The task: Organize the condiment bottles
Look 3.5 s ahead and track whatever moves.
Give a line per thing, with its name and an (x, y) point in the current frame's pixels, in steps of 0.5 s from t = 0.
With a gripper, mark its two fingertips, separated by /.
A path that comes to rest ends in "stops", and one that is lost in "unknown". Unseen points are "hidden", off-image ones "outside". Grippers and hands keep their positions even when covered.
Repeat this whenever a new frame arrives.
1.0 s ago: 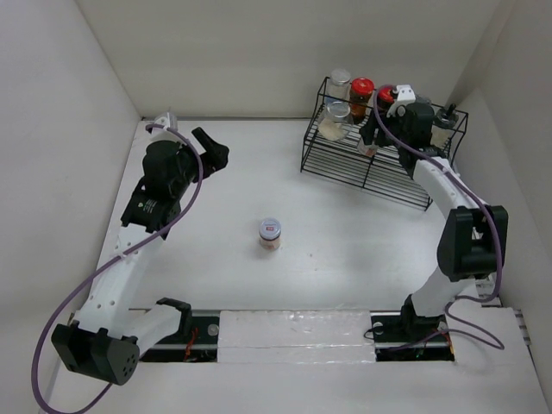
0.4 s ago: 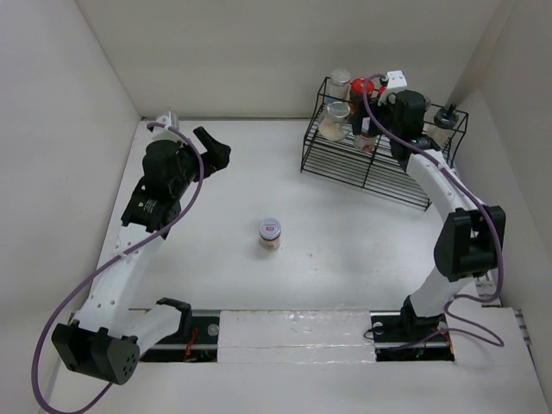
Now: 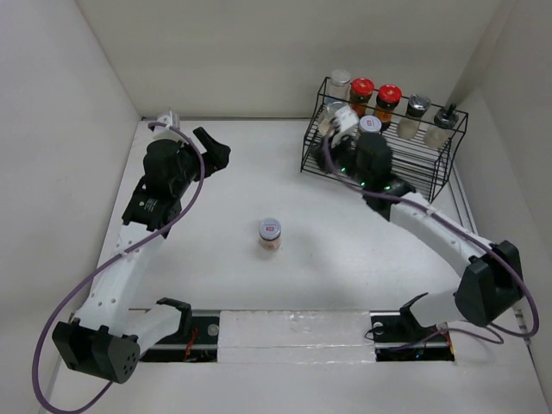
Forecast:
white-lidded spice jar: (270, 234) (270, 234) (271, 228) hidden (399, 145) (395, 143) stops
robot's left gripper: (204, 156)/(228, 147) (208, 156)/(232, 148) (207, 156)/(233, 148) (211, 156)/(236, 148) (212, 157)/(238, 149) stops
robot's right gripper: (308, 150)/(312, 148) (270, 246)/(284, 223) (265, 232)/(276, 217) (338, 149)/(359, 141) (394, 141)/(415, 141) (383, 135)/(413, 136) (327, 140)/(357, 122) (282, 239)/(298, 215)

